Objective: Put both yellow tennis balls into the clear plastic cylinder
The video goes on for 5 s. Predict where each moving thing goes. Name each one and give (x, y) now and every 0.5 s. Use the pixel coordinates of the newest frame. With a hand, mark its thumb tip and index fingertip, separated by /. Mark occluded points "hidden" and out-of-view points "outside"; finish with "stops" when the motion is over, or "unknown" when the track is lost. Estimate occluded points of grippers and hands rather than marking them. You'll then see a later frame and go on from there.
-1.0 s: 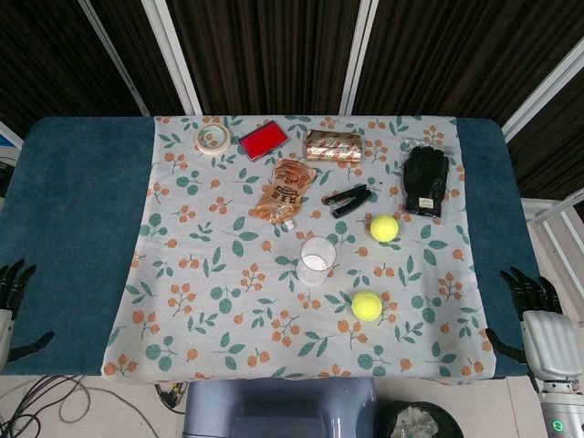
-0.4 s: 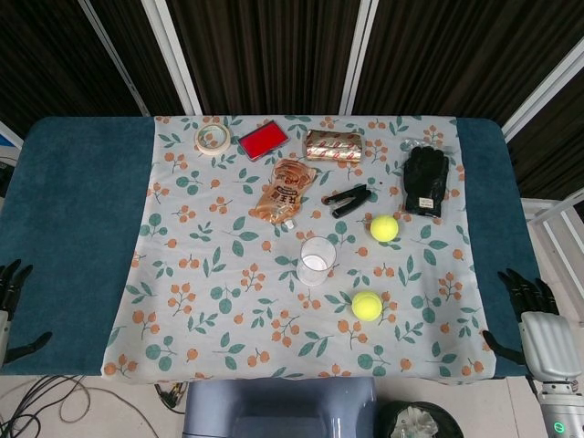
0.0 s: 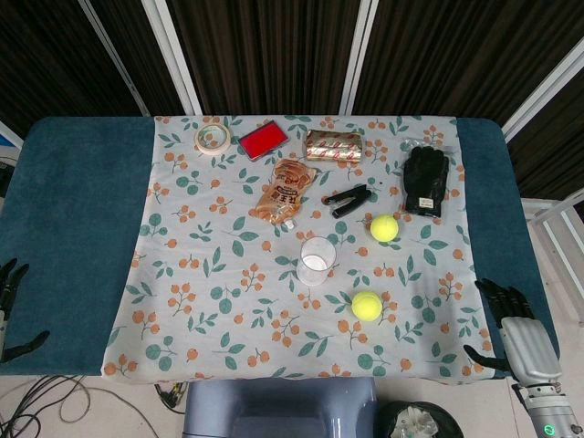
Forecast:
yellow tennis ball: (367, 306) (367, 306) (367, 306) (366, 306) (364, 305) (373, 273) (375, 221) (330, 230) (321, 253) (316, 267) (317, 268)
right robot hand: (464, 346)/(475, 281) (413, 341)/(407, 276) (373, 340)/(362, 279) (364, 334)/(354, 286) (358, 324)/(352, 290) (365, 286)/(362, 257) (366, 236)/(364, 204) (322, 246)/(317, 214) (318, 268)/(310, 232) (326, 276)/(314, 220) (376, 236)/(377, 183)

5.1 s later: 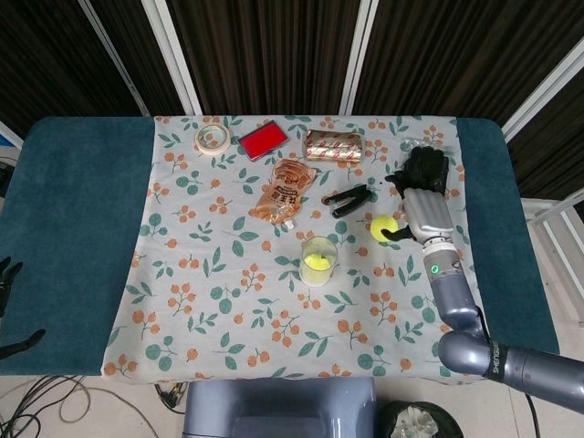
yellow tennis ball: (384, 228) (384, 228) (384, 228) (379, 224) (370, 212) (353, 205) (331, 231) (331, 254) (327, 260) (319, 260) (319, 260)
right robot hand: (382, 231)/(385, 178) (381, 242)/(383, 195) (380, 246)/(381, 205) (379, 239)/(379, 208) (370, 227)/(370, 196) (354, 222)/(349, 188) (335, 249)/(324, 212) (337, 271)/(325, 235) (338, 275)/(323, 233) (359, 264)/(346, 204) (398, 245)/(396, 180)

